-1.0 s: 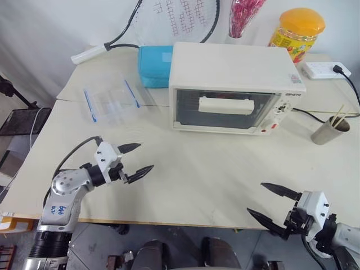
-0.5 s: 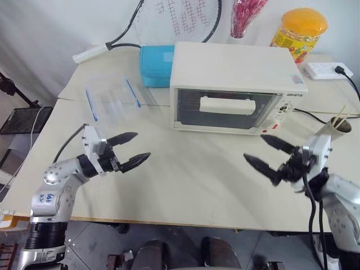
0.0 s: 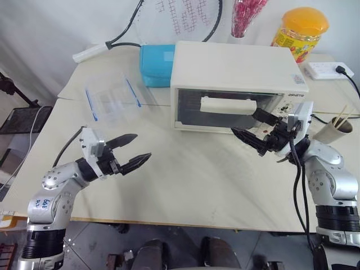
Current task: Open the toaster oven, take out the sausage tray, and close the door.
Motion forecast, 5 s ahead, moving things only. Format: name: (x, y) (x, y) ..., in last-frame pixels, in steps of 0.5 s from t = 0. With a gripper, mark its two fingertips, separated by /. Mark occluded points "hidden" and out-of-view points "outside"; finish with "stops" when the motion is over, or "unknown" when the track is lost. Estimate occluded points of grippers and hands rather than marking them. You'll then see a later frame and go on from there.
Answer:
glass oven door with white handle: (224, 110) (227, 132) (230, 132) (221, 154) (214, 152) (216, 152) (213, 152) (211, 152) (213, 150) (218, 151) (217, 151)
ridged metal baking tray: (219, 98) (219, 98) (223, 98) (226, 98) (217, 98) (219, 98) (215, 98) (213, 105) (214, 124) (217, 132) (206, 131)
red sausage: (216, 95) (217, 95) (220, 95) (223, 96) (214, 95) (216, 95) (212, 96) (208, 99) (203, 112) (203, 125) (191, 124)
red sausage: (229, 94) (229, 94) (232, 94) (236, 95) (227, 94) (229, 94) (225, 94) (226, 102) (233, 125) (240, 134) (227, 130)
left gripper: (138, 135)/(151, 154) (138, 113)/(147, 124) (185, 112)/(184, 118) (195, 142)/(195, 145) (188, 145)/(191, 151) (164, 132)/(175, 147) (168, 123)/(180, 138) (178, 103)/(188, 115) (172, 109)/(181, 119) (177, 129)/(175, 132) (175, 127)/(173, 132)
right gripper: (244, 106)/(231, 128) (238, 140)/(228, 170) (242, 141)/(229, 170) (282, 173)/(266, 196) (265, 123)/(246, 148) (221, 98)/(215, 106) (213, 103)/(211, 106) (212, 112)/(211, 115) (212, 137)/(213, 140) (214, 143)/(215, 147) (204, 143)/(206, 147)

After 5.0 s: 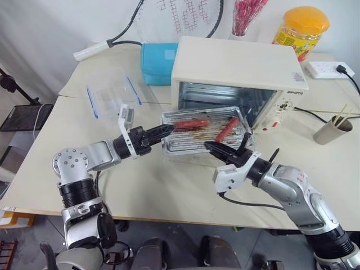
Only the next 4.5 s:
glass oven door with white handle: (217, 151) (216, 151) (215, 151) (213, 150) (211, 150) (223, 114) (231, 107) (230, 107) (229, 107) (227, 107)
ridged metal baking tray: (206, 131) (202, 126) (181, 122) (143, 129) (105, 136) (110, 136) (141, 147) (193, 148) (227, 177) (222, 182)
red sausage: (191, 124) (186, 124) (166, 123) (133, 138) (100, 152) (105, 151) (130, 159) (171, 154) (217, 178) (215, 184)
red sausage: (227, 130) (226, 131) (206, 126) (169, 125) (132, 124) (132, 123) (165, 143) (210, 158) (244, 194) (242, 191)
left gripper: (175, 127)/(173, 132) (170, 130)/(168, 134) (151, 134)/(150, 137) (120, 146)/(121, 150) (89, 159)/(91, 162) (94, 158)/(96, 161) (119, 162)/(120, 166) (161, 152)/(160, 156) (199, 167)/(196, 169) (188, 175)/(186, 178)
right gripper: (204, 143)/(206, 147) (203, 145)/(202, 156) (208, 152)/(206, 167) (227, 162)/(226, 170) (245, 172)/(245, 174) (253, 136)/(252, 138) (259, 133)/(249, 151) (299, 172)/(285, 198) (304, 184)/(289, 213) (297, 178)/(282, 206)

